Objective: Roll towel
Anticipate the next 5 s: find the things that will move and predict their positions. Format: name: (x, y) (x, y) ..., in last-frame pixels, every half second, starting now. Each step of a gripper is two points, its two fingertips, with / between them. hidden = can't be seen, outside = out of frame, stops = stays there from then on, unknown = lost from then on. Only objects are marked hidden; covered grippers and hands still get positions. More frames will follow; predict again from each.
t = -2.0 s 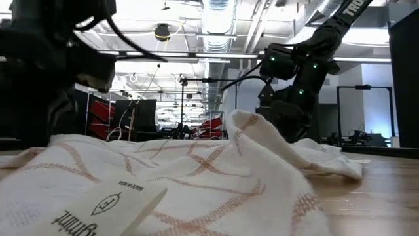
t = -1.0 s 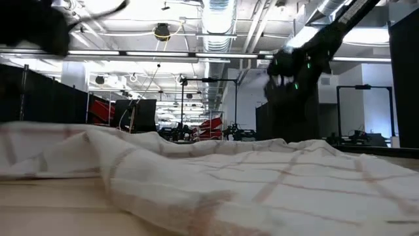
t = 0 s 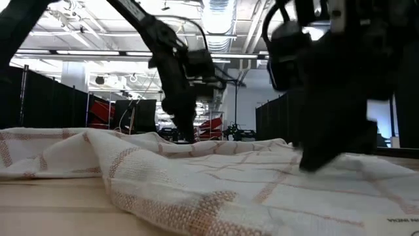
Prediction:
white towel with red checks: (226, 176) (224, 177) (221, 179) stops
robot's left gripper: (192, 144)/(192, 144) (174, 153)/(174, 153) (164, 138)/(164, 138) (178, 135)/(178, 135) (174, 144)/(174, 144) (157, 146)/(157, 146) (197, 134)/(197, 134) (189, 149)/(189, 149) (160, 149)/(160, 149) (167, 117)/(167, 117) (170, 140)/(170, 140)
robot's right gripper: (301, 151)/(307, 170) outside (327, 114)/(328, 128) (261, 119)/(267, 122) (275, 149)/(281, 150) (286, 150)/(291, 151) (284, 149)/(289, 150) (286, 150)/(291, 150) (298, 152)/(301, 153) (260, 115)/(262, 117) (256, 139)/(257, 142)

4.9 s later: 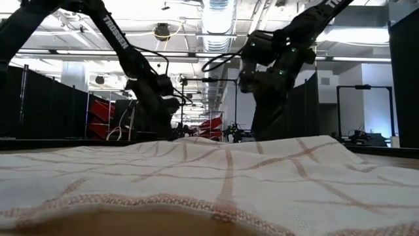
white towel with red checks: (219, 178) (217, 182) (216, 184) (216, 184) stops
robot's left gripper: (172, 139)/(172, 139) (157, 141)/(157, 141) (177, 140)/(177, 140) (158, 148)/(158, 148) (174, 83)/(174, 83) (104, 21)/(101, 17) outside outside outside outside outside
robot's right gripper: (253, 132)/(254, 135) (284, 157)/(283, 159) (277, 154)/(278, 157) (299, 159)/(297, 161) (260, 110)/(259, 115) (272, 34)/(263, 56) outside/(405, 30) outside outside outside outside

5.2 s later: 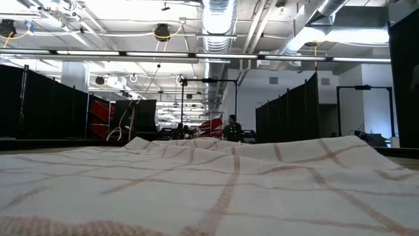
white towel with red checks: (213, 187) (213, 187) (211, 189) (212, 158) (212, 127) (212, 101) (198, 106) (192, 115) (201, 124) (202, 135) (200, 144)
robot's left gripper: outside outside outside outside outside outside outside (96, 46)/(96, 46) (121, 61)/(121, 61) (138, 92)/(138, 92) (141, 101)/(141, 101)
robot's right gripper: outside outside outside outside outside outside (338, 45)/(338, 45) (294, 72)/(294, 72) (284, 85)/(284, 85) (275, 106)/(275, 106) (272, 114)/(272, 114)

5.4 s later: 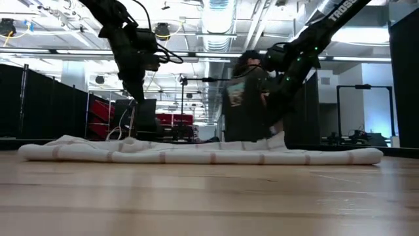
white towel with red checks: (198, 151) (198, 151) (198, 151) (198, 151) (197, 151) (188, 150) (181, 150) (176, 150) stops
robot's left gripper: (142, 103)/(142, 102) (134, 107)/(133, 103) (128, 130)/(122, 130) (130, 141)/(123, 143) (128, 142)/(128, 142) (105, 130)/(105, 130) (103, 129)/(101, 130) (121, 108)/(119, 109) (122, 139)/(124, 141) (126, 140)/(127, 142) (124, 143)/(126, 143)
robot's right gripper: (263, 123)/(267, 125) (269, 113)/(271, 119) (269, 118)/(270, 123) (269, 118)/(269, 123) (269, 118)/(270, 124) (272, 119)/(272, 124) (272, 119)/(272, 124) (262, 115)/(263, 120) (274, 129)/(277, 135) (282, 138)/(284, 143) (283, 138)/(286, 143)

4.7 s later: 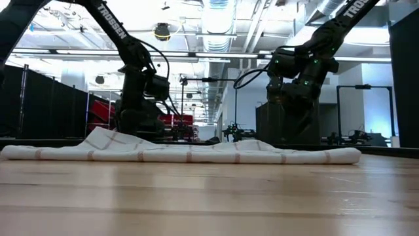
white towel with red checks: (175, 150) (175, 150) (175, 150) (175, 150) (175, 150) (183, 151) (188, 151) (179, 151) stops
robot's left gripper: (123, 144)/(124, 145) (126, 143)/(128, 143) (123, 148)/(125, 148) (130, 140)/(130, 140) (133, 141)/(133, 141) (136, 141)/(136, 141) (143, 139)/(143, 139) (139, 123)/(139, 123) (131, 120)/(131, 119) (133, 134)/(133, 134) (129, 138)/(129, 138)
robot's right gripper: (283, 138)/(285, 143) (283, 138)/(285, 143) (283, 138)/(286, 143) (283, 138)/(286, 143) (266, 126)/(265, 133) (275, 158)/(272, 164) (281, 160)/(278, 166) (245, 130)/(245, 135) (200, 129)/(205, 135) (212, 136)/(216, 141) (242, 144)/(243, 147)

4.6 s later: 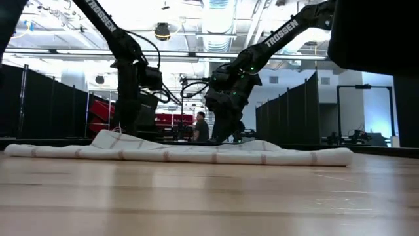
robot's left gripper: (130, 137)/(130, 137) (130, 138)/(129, 138) (130, 138)/(130, 138) (129, 138)/(128, 138) (125, 146)/(125, 146) (137, 135)/(137, 135) (133, 132)/(133, 132) (123, 120)/(123, 119) (103, 144)/(103, 143) (72, 153)/(72, 152) (132, 76)/(131, 75)
robot's right gripper: (214, 137)/(218, 141) (243, 146)/(244, 148) (246, 154)/(245, 153) (246, 155)/(246, 154) (246, 155)/(246, 155) (247, 155)/(246, 155) (246, 155)/(246, 154) (258, 131)/(257, 137) (267, 152)/(266, 156) (274, 155)/(273, 158) (292, 92)/(285, 98)

